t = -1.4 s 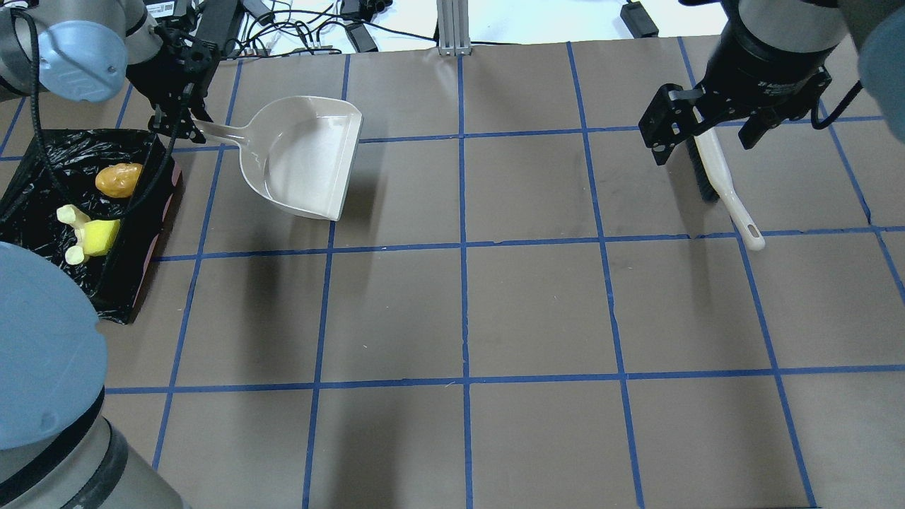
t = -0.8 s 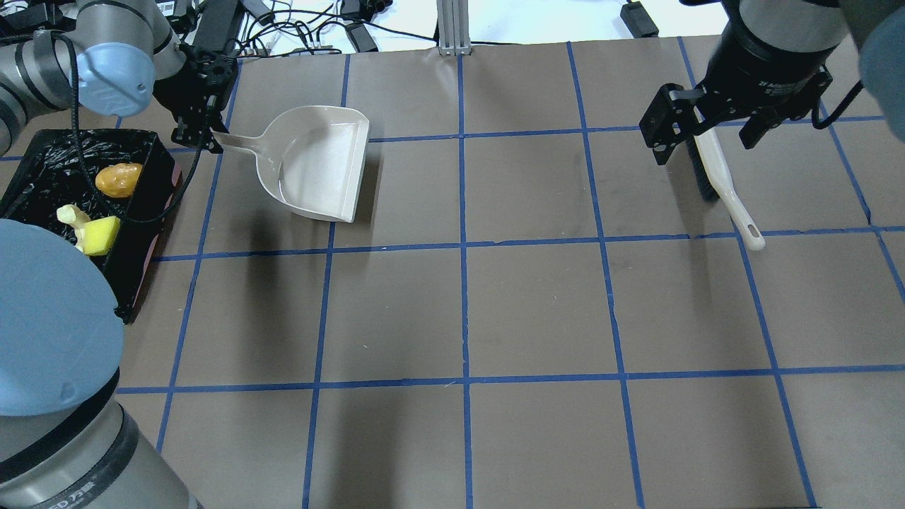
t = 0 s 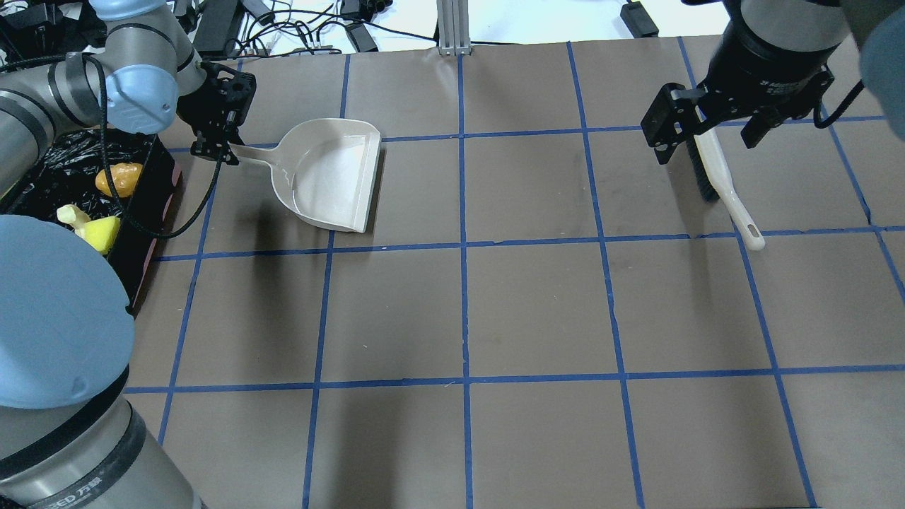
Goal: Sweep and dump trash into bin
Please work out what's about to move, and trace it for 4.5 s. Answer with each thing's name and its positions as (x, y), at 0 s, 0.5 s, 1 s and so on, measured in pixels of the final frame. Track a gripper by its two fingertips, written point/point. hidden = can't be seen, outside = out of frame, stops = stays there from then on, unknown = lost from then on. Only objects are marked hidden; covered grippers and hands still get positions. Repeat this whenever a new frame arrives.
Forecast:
robot's left gripper: (242, 151)/(237, 165) (246, 154)/(241, 169) (249, 150)/(243, 170) (257, 122)/(257, 146) (235, 103)/(255, 129) (184, 104)/(239, 122) (158, 138)/(227, 146) (163, 150)/(236, 153) stops

